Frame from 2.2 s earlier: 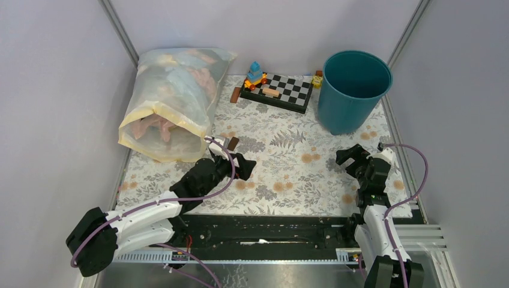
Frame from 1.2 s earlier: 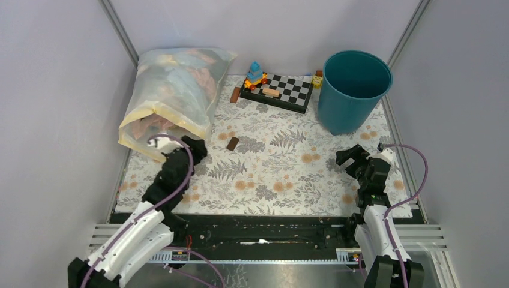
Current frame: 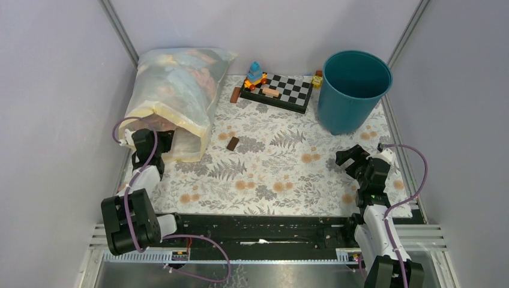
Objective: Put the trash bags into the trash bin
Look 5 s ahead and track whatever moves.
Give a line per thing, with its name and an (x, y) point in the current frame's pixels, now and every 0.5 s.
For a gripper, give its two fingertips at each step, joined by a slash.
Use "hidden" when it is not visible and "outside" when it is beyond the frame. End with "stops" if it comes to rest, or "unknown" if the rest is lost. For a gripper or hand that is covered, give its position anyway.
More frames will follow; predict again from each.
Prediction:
pink plastic trash bag: (155, 124) (158, 134) (174, 135) (215, 143) (268, 168) (290, 178) (287, 180) stops
robot's left gripper: (172, 131)/(172, 131) (159, 136)/(159, 136) (166, 118)/(166, 118) (220, 129)/(220, 129) (277, 144)/(286, 144) (259, 147)/(276, 151) (252, 143)/(268, 145) (263, 155)/(268, 155) (248, 147)/(248, 147) (248, 149)/(255, 149) (251, 150)/(263, 151)
robot's right gripper: (338, 152)/(353, 163) (338, 152)/(353, 163) (337, 153)/(352, 164) (337, 154)/(352, 165) (325, 153)/(340, 159) (308, 159)/(321, 160) (295, 164)/(305, 161) (290, 168)/(301, 163) (295, 150)/(312, 152) (293, 145)/(307, 157) (276, 156)/(291, 173)

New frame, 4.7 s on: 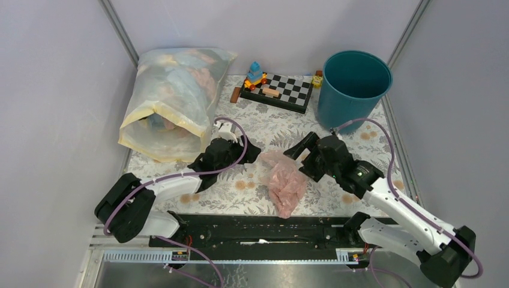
pink plastic trash bag: (285, 182) (285, 183) (283, 182) (277, 154) (273, 159) (269, 171) (270, 171) (277, 173) (279, 170) (281, 169) (284, 173)
robot's left gripper: (248, 149)/(260, 149) (253, 152)/(266, 152) (268, 155)/(268, 155) (235, 131)/(235, 131) (212, 158)/(212, 158) (225, 173)/(225, 173) (240, 177)/(240, 177) (239, 180)/(239, 180) (232, 173)/(248, 175) (229, 155)/(249, 161) (238, 163)/(257, 170)
robot's right gripper: (285, 152)/(299, 167) (275, 157)/(288, 172) (284, 167)/(284, 167) (306, 145)/(306, 145) (330, 166)/(330, 166) (303, 174)/(321, 175) (291, 173)/(312, 167) (288, 168)/(306, 161) (294, 162)/(294, 162) (294, 158)/(294, 158) (298, 163)/(298, 163)

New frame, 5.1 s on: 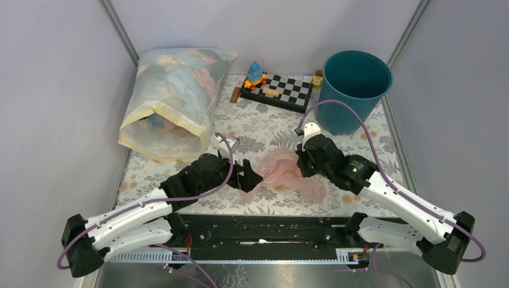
pink plastic trash bag: (285, 174) (286, 173) (275, 173) (273, 175) (270, 176) (265, 175) (274, 176) (263, 168) (267, 171) (275, 165) (273, 157)
robot's left gripper: (245, 169)/(262, 178) (247, 190)/(254, 193) (250, 193)/(250, 193) (252, 189)/(252, 189) (250, 190)/(250, 190) (254, 188)/(254, 188) (244, 173)/(244, 173) (225, 167)/(225, 167) (244, 177)/(244, 177) (254, 169)/(254, 169) (268, 137)/(268, 137)
robot's right gripper: (298, 163)/(298, 163) (297, 164)/(298, 164) (289, 170)/(312, 164) (293, 174)/(315, 169) (290, 173)/(296, 171) (274, 173)/(274, 173) (289, 172)/(289, 172) (301, 166)/(301, 166) (279, 173)/(280, 173) (265, 162)/(265, 162) (257, 164)/(257, 164)

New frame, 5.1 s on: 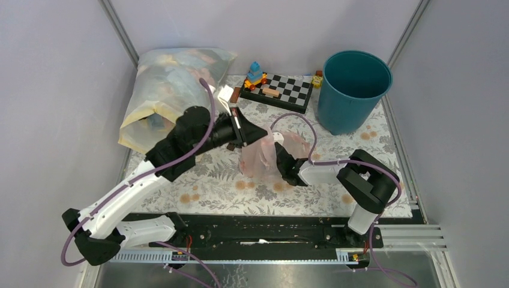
pink plastic trash bag: (272, 155) (276, 124) (267, 137) (261, 153) (254, 159) (248, 165) (246, 167) (246, 171) (250, 174) (255, 173) (263, 172)
robot's left gripper: (267, 131)/(267, 131) (255, 91)/(255, 91) (247, 129)/(247, 129) (246, 129)/(246, 129) (245, 141)/(245, 141) (226, 167)/(226, 167) (196, 165)/(207, 164) (216, 152)/(224, 154) (256, 166)/(256, 166) (265, 165)/(265, 165) (265, 165)/(265, 165)
robot's right gripper: (260, 166)/(260, 166) (268, 133)/(268, 133) (277, 149)/(283, 149) (285, 141)/(307, 139) (286, 161)/(306, 153) (282, 157)/(287, 155) (290, 141)/(290, 141) (288, 148)/(288, 148) (286, 149)/(286, 149) (281, 149)/(281, 149) (282, 145)/(282, 145)

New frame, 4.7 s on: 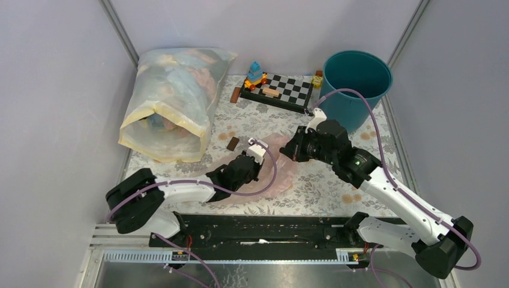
pink plastic trash bag: (258, 172) (267, 172) (269, 170) (273, 158) (275, 155) (272, 160) (269, 158) (268, 159) (267, 155) (263, 145) (255, 144)
robot's left gripper: (261, 162)/(261, 162) (274, 170)/(274, 170) (280, 164)/(280, 164) (270, 169)/(270, 169) (264, 169)/(264, 169) (266, 156)/(274, 162) (234, 151)/(257, 155) (207, 165)/(226, 163) (235, 172)/(240, 171) (237, 115)/(237, 115) (256, 126)/(256, 126)
robot's right gripper: (281, 149)/(281, 149) (280, 143)/(280, 143) (281, 147)/(281, 147) (290, 137)/(290, 137) (304, 112)/(304, 112) (299, 122)/(299, 122) (293, 121)/(293, 121) (292, 123)/(292, 123) (292, 125)/(292, 125) (312, 130)/(323, 132) (298, 137)/(301, 136)

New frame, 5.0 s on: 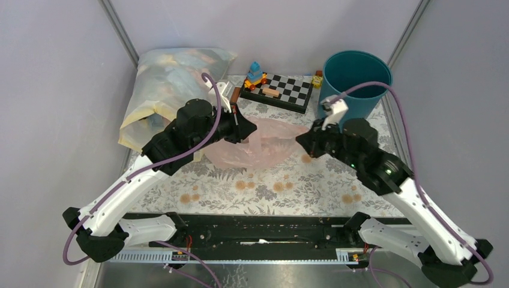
pink plastic trash bag: (254, 144) (246, 157) (247, 160) (251, 160) (265, 163) (273, 158) (280, 151) (286, 147) (289, 140) (333, 92) (375, 76)
robot's left gripper: (257, 126)/(257, 126) (259, 128)/(259, 128) (264, 129)/(264, 129) (281, 120)/(281, 120) (297, 125)/(297, 125) (304, 124)/(304, 124) (305, 115)/(305, 115) (296, 116)/(296, 116) (296, 117)/(296, 117) (296, 112)/(296, 112) (316, 86)/(316, 86)
robot's right gripper: (296, 137)/(297, 137) (269, 143)/(269, 143) (256, 164)/(256, 164) (254, 174)/(254, 174) (257, 169)/(257, 169) (256, 170)/(256, 170) (258, 169)/(258, 169) (261, 159)/(261, 159) (278, 123)/(278, 123) (333, 73)/(333, 73) (367, 57)/(367, 57)

